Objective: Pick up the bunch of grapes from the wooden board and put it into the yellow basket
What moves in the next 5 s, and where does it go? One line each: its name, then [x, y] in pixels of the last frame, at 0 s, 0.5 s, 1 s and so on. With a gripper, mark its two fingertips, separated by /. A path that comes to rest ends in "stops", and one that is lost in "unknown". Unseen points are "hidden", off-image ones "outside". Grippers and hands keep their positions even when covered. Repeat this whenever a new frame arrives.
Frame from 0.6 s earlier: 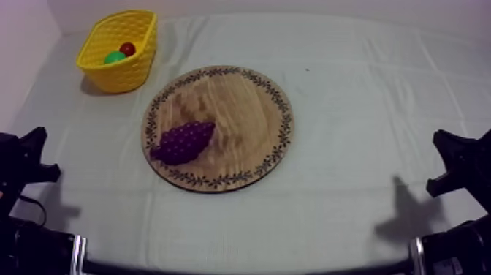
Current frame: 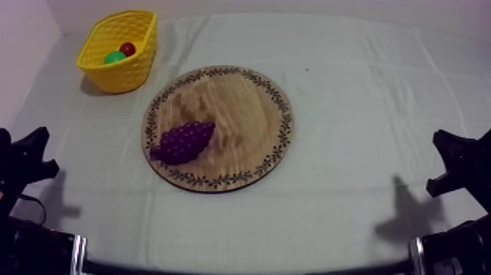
purple grape bunch: [184, 143] [184, 143] [184, 143] [184, 143] [184, 143] [184, 143] [184, 143] [184, 143] [184, 143] [175, 139] [143, 123]
robot's left gripper: [49, 134]/[49, 134] [36, 116]/[36, 116] [43, 53]/[43, 53] [121, 61]/[121, 61] [166, 115]/[166, 115] [167, 122]/[174, 130] [150, 112]/[187, 148] [168, 119]/[202, 154] [175, 126]/[207, 159] [179, 130]/[199, 151] [144, 126]/[162, 151]

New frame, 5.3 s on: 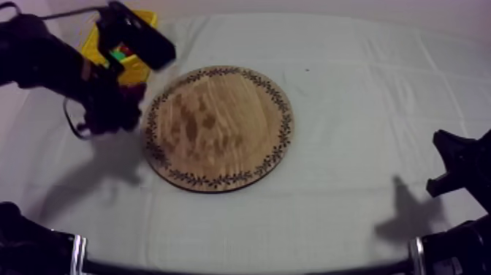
purple grape bunch: [114, 108] [104, 23] [108, 17] [113, 26] [122, 40] [128, 50] stops
red toy fruit: [127, 50] [127, 50] [127, 50] [127, 50] [122, 50] [114, 51] stops
robot's left gripper: [119, 96]/[140, 119] [100, 10]/[128, 11] [102, 3]/outside [113, 30]/[136, 27] [103, 26]/[139, 22] outside outside [15, 45]/[15, 45] [38, 119]/[38, 119] [42, 126]/[43, 126] [45, 129]/[45, 129]

